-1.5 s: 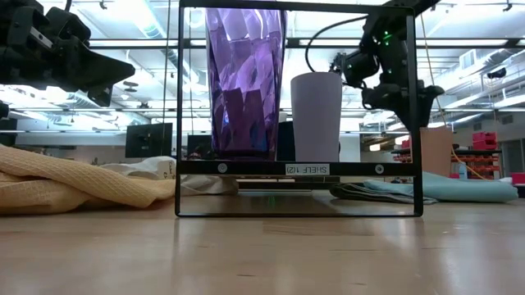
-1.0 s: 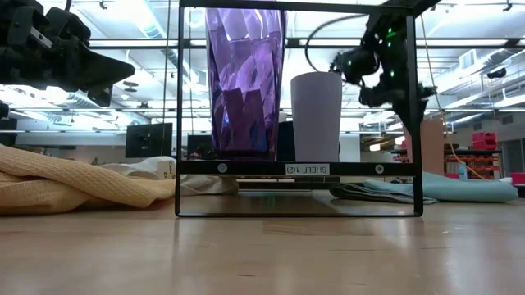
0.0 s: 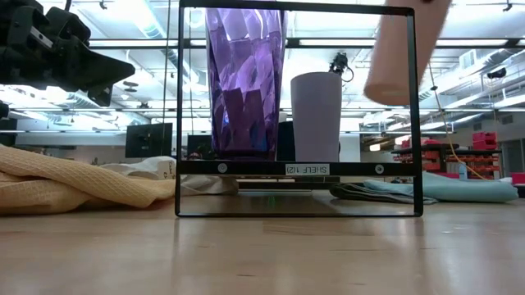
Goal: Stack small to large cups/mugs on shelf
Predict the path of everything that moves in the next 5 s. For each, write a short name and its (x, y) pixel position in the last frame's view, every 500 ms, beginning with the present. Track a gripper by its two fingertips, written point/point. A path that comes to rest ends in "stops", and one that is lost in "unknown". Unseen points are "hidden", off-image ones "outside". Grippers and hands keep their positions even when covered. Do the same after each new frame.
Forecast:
peach plastic cup: (406, 41) (387, 57) (368, 74) (349, 90) (345, 94) (340, 98) (338, 100) stops
robot's right gripper: outside (417, 14)/(417, 14) (384, 43)/(384, 43) (380, 49)/(380, 49) (381, 52)/(381, 52) (368, 61)/(368, 61) (375, 57)/(362, 65) (378, 55)/(365, 66) (380, 54)/(365, 65) (379, 48)/(360, 63) (363, 13)/(347, 31)

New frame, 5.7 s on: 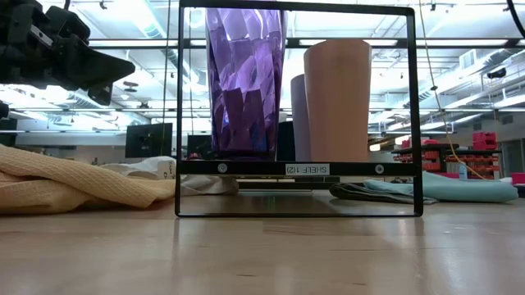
robot's left gripper: (133, 69)/(132, 67) (134, 67)/(132, 66) (134, 67)/(132, 65) (132, 30)/(130, 27) (135, 37)/(133, 34) (136, 40)/(134, 37) (137, 54)/(136, 52) (138, 58)/(136, 56) (138, 64)/(136, 62) (138, 64)/(136, 62) (138, 74)/(137, 71)
robot's right gripper: outside outside/(364, 12) outside/(365, 11) outside outside outside (415, 17)/(415, 18) (418, 40)/(418, 40) (418, 44)/(418, 45) (411, 21)/(410, 23) (395, 67)/(396, 67)

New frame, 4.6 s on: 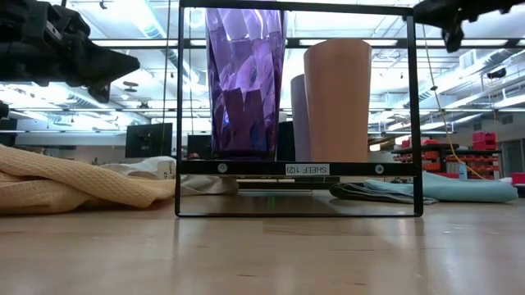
robot's left gripper: (139, 65)/(137, 63) (138, 74)/(137, 72) (138, 75)/(137, 72) (138, 76)/(137, 73) (140, 78)/(138, 75) (140, 78)/(138, 75) (141, 84)/(139, 81) (145, 93)/(143, 91) (146, 65)/(146, 65) (146, 62)/(146, 61) (144, 59)/(143, 58)
robot's right gripper: (403, 18)/(403, 20) (390, 64)/(390, 65) (393, 71)/(394, 72) (423, 32)/(423, 33) (423, 54)/(423, 54) (406, 79)/(406, 79) (403, 83)/(403, 84) (403, 85)/(403, 86) (401, 94)/(401, 94) (400, 72)/(400, 72) (407, 55)/(407, 55)

